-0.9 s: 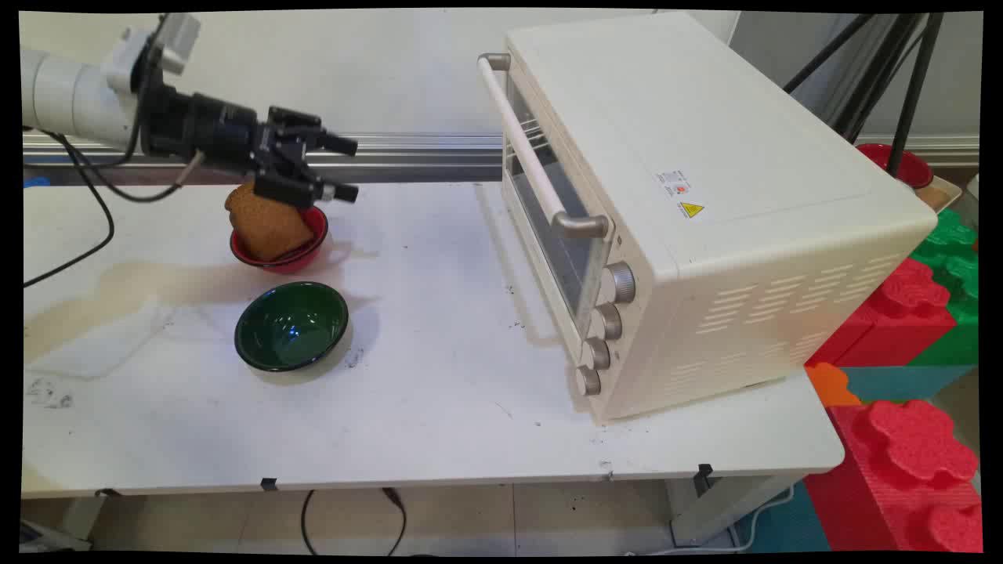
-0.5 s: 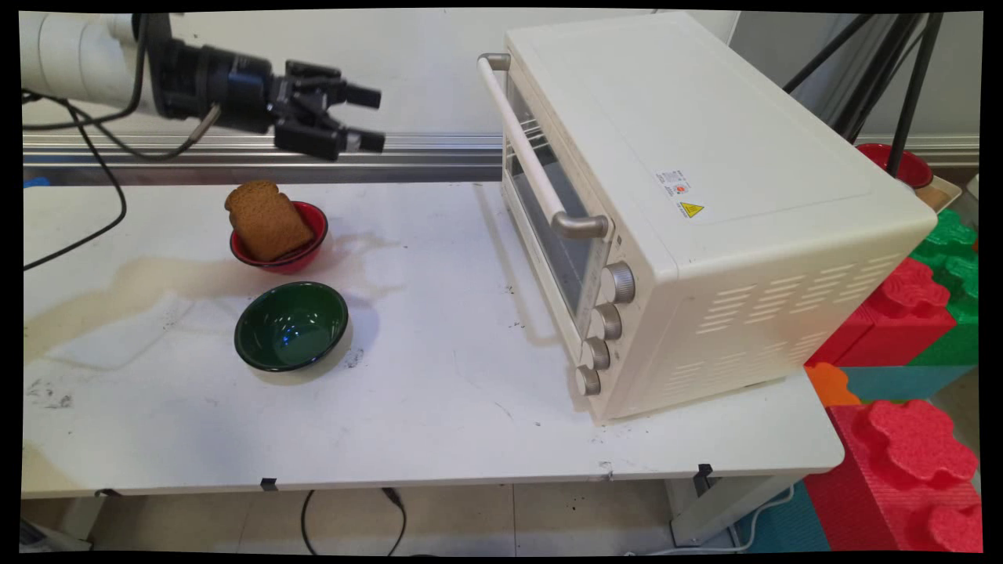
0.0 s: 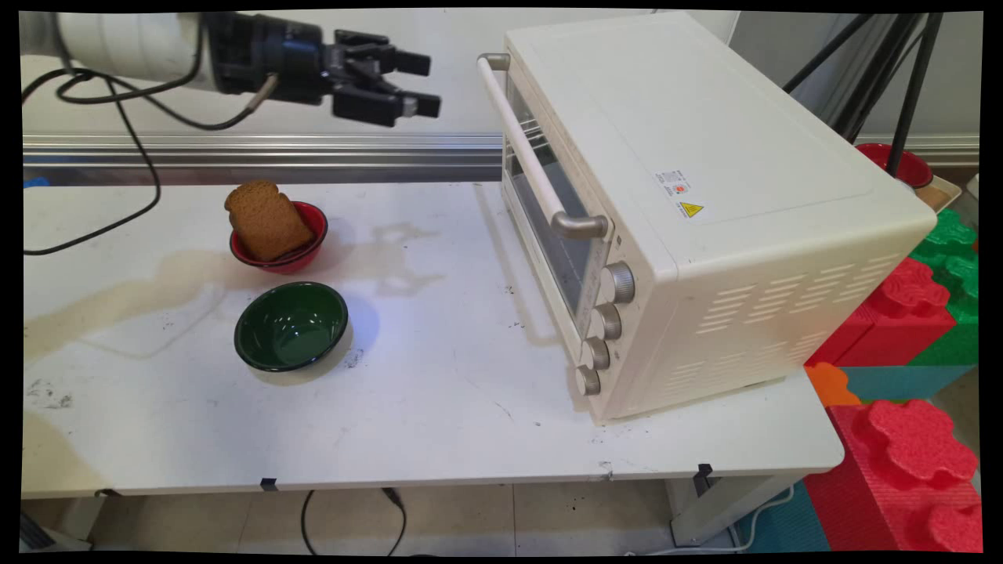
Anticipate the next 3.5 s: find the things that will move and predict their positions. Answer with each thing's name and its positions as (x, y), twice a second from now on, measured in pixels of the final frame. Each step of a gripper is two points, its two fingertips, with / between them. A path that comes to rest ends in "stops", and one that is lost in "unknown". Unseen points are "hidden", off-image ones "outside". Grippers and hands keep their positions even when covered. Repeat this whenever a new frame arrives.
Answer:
oven door with handle: (545, 199) (545, 199) (545, 199) (545, 199) (545, 199) (534, 201) (515, 209) (491, 222)
black robot gripper: (429, 66)/(439, 107) (481, 57)/(496, 96) (500, 80)/(514, 104) (517, 105)/(529, 114) (530, 127)/(541, 122) (508, 136)/(519, 130) (474, 154)/(483, 149) (438, 185)/(446, 182)

